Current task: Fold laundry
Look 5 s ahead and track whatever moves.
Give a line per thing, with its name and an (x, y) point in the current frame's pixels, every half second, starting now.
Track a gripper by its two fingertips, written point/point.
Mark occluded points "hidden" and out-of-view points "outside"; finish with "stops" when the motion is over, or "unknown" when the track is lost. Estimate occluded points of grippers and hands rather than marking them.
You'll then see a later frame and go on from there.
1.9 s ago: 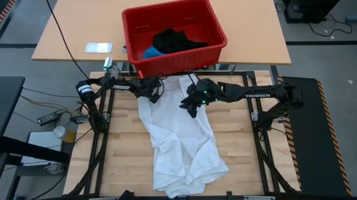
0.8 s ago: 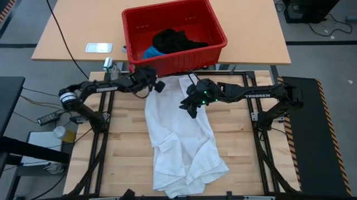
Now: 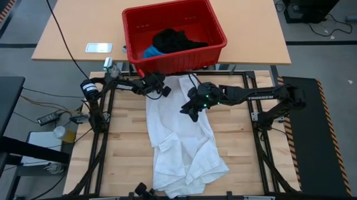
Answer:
robot's left gripper: (162, 81)/(163, 82) (158, 73)/(165, 78) (151, 93)/(156, 94) (149, 92)/(154, 92) (145, 88)/(150, 88) (141, 88)/(149, 87) (145, 91)/(152, 90) (148, 89)/(154, 87) stops
robot's right gripper: (180, 112)/(181, 108) (185, 109)/(186, 106) (198, 97)/(200, 94) (197, 88)/(202, 85) (196, 87)/(202, 84) (194, 78)/(200, 76) (193, 78)/(199, 75) (192, 80)/(197, 78) (190, 83)/(195, 82) stops

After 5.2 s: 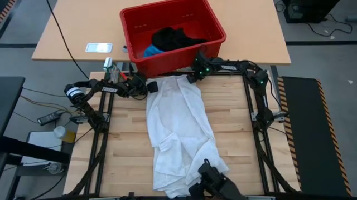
white shirt: (182, 137) (182, 137) (182, 134) (181, 130) (181, 133) (182, 136) (182, 138) (181, 140) stops
robot's left gripper: (151, 90)/(156, 89) (155, 88)/(155, 88) (157, 80)/(157, 80) (152, 67)/(152, 67) (160, 80)/(160, 80) (163, 98)/(163, 98) (163, 115)/(163, 115) (162, 129)/(162, 129) (159, 142)/(159, 142) (155, 143)/(155, 144) (153, 145)/(155, 153)
robot's right gripper: (188, 82)/(193, 80) (188, 82)/(189, 82) (191, 76)/(191, 76) (189, 63)/(189, 63) (194, 70)/(194, 70) (198, 92)/(198, 92) (200, 107)/(200, 107) (202, 122)/(202, 122) (205, 130)/(205, 130) (208, 131)/(208, 130) (216, 130)/(215, 124)

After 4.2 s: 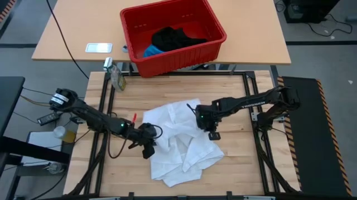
robot's left gripper: (157, 144)/(157, 144) (154, 140)/(156, 145) (153, 145)/(154, 153) (156, 148)/(155, 157) (162, 124)/(166, 130) (166, 126)/(169, 133) (166, 139)/(168, 147) (167, 152)/(166, 160) (161, 149)/(160, 158) (154, 155)/(152, 162) (149, 162)/(146, 169)
robot's right gripper: (204, 132)/(204, 132) (210, 131)/(210, 127) (216, 126)/(215, 120) (205, 114)/(205, 108) (194, 116)/(194, 110) (189, 118)/(190, 113) (190, 115)/(191, 110) (190, 116)/(191, 112) (189, 113)/(190, 108) (204, 126)/(204, 122) (213, 135)/(214, 132)

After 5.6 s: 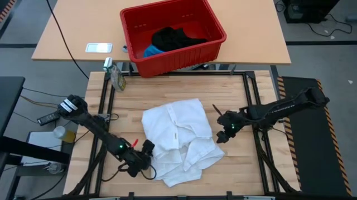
white shirt: (181, 141) (181, 141) (181, 141) (181, 141) (181, 141) (180, 142) (180, 147) (181, 152) (178, 144) (176, 139) (177, 131)
robot's left gripper: (154, 157)/(148, 166) (155, 167)/(149, 173) (156, 165)/(151, 169) (160, 161)/(155, 166) (160, 168)/(155, 172) (157, 169)/(156, 171) (154, 172)/(154, 172) (151, 167)/(151, 167) (156, 157)/(156, 157) (153, 146)/(153, 146) (149, 132)/(149, 132)
robot's right gripper: (217, 144)/(221, 141) (215, 149)/(220, 147) (214, 148)/(219, 147) (216, 156)/(220, 154) (217, 158)/(220, 156) (216, 158)/(217, 157) (218, 160)/(218, 160) (217, 149)/(217, 149) (210, 138)/(210, 138) (207, 129)/(207, 129) (207, 120)/(207, 120)

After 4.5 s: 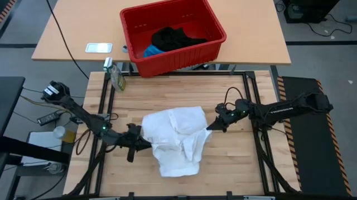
white shirt: (176, 139) (177, 131) (177, 123) (177, 118) (177, 115) stops
robot's left gripper: (153, 146)/(153, 146) (149, 132)/(149, 132) (146, 124)/(146, 124) (144, 122)/(144, 122) (144, 117)/(144, 117) (145, 116)/(144, 114) (142, 112)/(143, 111) (148, 106)/(150, 108) (150, 112)/(151, 114) (154, 102)/(155, 103) (159, 98)/(162, 103)
robot's right gripper: (207, 129)/(207, 129) (207, 120)/(207, 120) (207, 112)/(207, 112) (209, 109)/(209, 110) (210, 105)/(210, 106) (210, 103)/(211, 109) (209, 101)/(210, 106) (208, 96)/(212, 99) (202, 93)/(205, 91) (198, 98)/(200, 95) (196, 97)/(198, 94)

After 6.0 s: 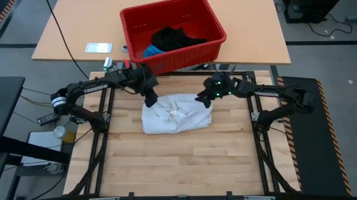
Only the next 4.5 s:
robot's left gripper: (158, 97)/(158, 97) (158, 98)/(158, 99) (156, 100)/(157, 100) (156, 99)/(156, 100) (155, 98)/(155, 98) (156, 102)/(156, 102) (157, 101)/(158, 101) (159, 100)/(160, 102) (158, 102)/(161, 105) (159, 105)/(159, 105)
robot's right gripper: (194, 100)/(196, 96) (182, 102)/(182, 97) (183, 107)/(184, 103) (184, 104)/(184, 104) (193, 90)/(194, 90) (197, 87)/(197, 87) (181, 103)/(181, 102) (181, 101)/(182, 100) (184, 95)/(186, 91) (184, 95)/(186, 91)

